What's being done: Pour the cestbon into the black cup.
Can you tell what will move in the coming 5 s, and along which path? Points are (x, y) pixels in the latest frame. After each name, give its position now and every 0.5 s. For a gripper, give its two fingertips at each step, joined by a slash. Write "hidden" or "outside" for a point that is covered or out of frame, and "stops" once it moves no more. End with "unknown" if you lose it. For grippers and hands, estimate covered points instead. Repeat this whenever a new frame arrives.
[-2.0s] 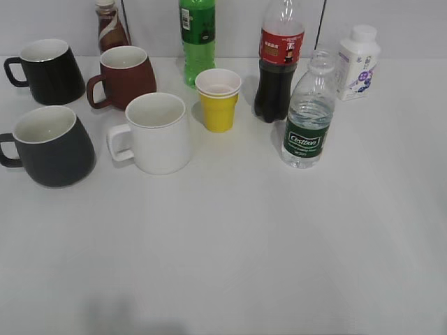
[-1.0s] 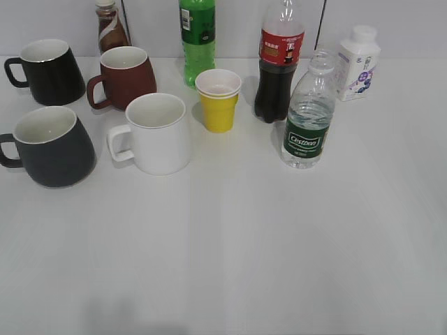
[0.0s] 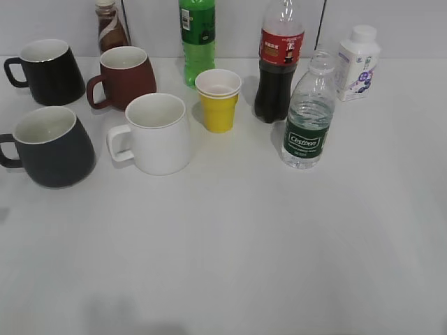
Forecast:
dark grey mug: (51, 147) (51, 146) (51, 144) (51, 141) (47, 124) (40, 99) (62, 111) (123, 154) (164, 163) (169, 159) (167, 173)
Cestbon water bottle: (309, 112) (309, 112) (309, 112) (309, 112) (309, 113) (309, 113) (307, 108) (278, 90) (257, 74) (261, 67) (262, 59)
robot's left gripper: outside outside/(0, 162) outside/(16, 146) (16, 139)/(19, 139) (7, 107)/(10, 107) outside (7, 78)/(10, 79) (105, 109)/(108, 111) (145, 110)/(147, 112) (142, 118)/(145, 120) (142, 136)/(144, 138)
robot's right gripper: outside outside outside outside outside (342, 112)/(390, 102) (286, 134)/(325, 127) (264, 124)/(291, 110) (247, 86)/(262, 46) (255, 88)/(259, 45) (257, 74)/(259, 31)

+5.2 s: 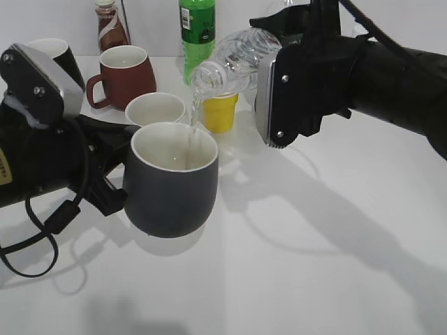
dark grey mug: (166, 179) (166, 180) (166, 181) (162, 148) (79, 93) (45, 101) (57, 125) (59, 132) stops
Cestbon water bottle: (262, 55) (259, 47) (258, 40) (249, 45) (297, 44) (329, 57) (329, 65) (328, 63) (328, 65) (319, 88) (310, 110)
robot's left gripper: (142, 136)/(144, 139) (142, 137)/(144, 139) (141, 138)/(144, 140) (143, 125)/(146, 127) (26, 46)/(29, 46) (6, 94)/(8, 94) (23, 116)/(26, 117) (23, 118)/(28, 119) (18, 131)/(29, 132) outside/(11, 130) outside
robot's right gripper: (256, 69)/(258, 25) (255, 58)/(256, 13) (255, 52)/(255, 7) (236, 92)/(249, 51) (276, 56)/(307, 41) (306, 78)/(337, 67) (307, 80)/(337, 69) (306, 76)/(337, 66) (306, 76)/(337, 66) (295, 99)/(324, 89) (284, 138)/(310, 129)

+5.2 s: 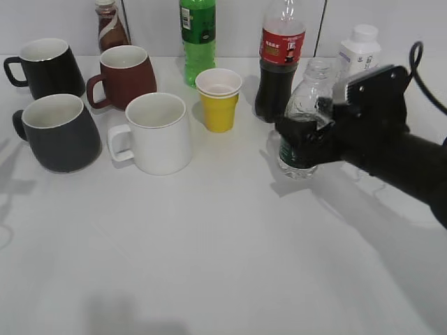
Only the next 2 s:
robot's right gripper: (282, 122)/(319, 106) (340, 38)/(394, 5) outside outside outside

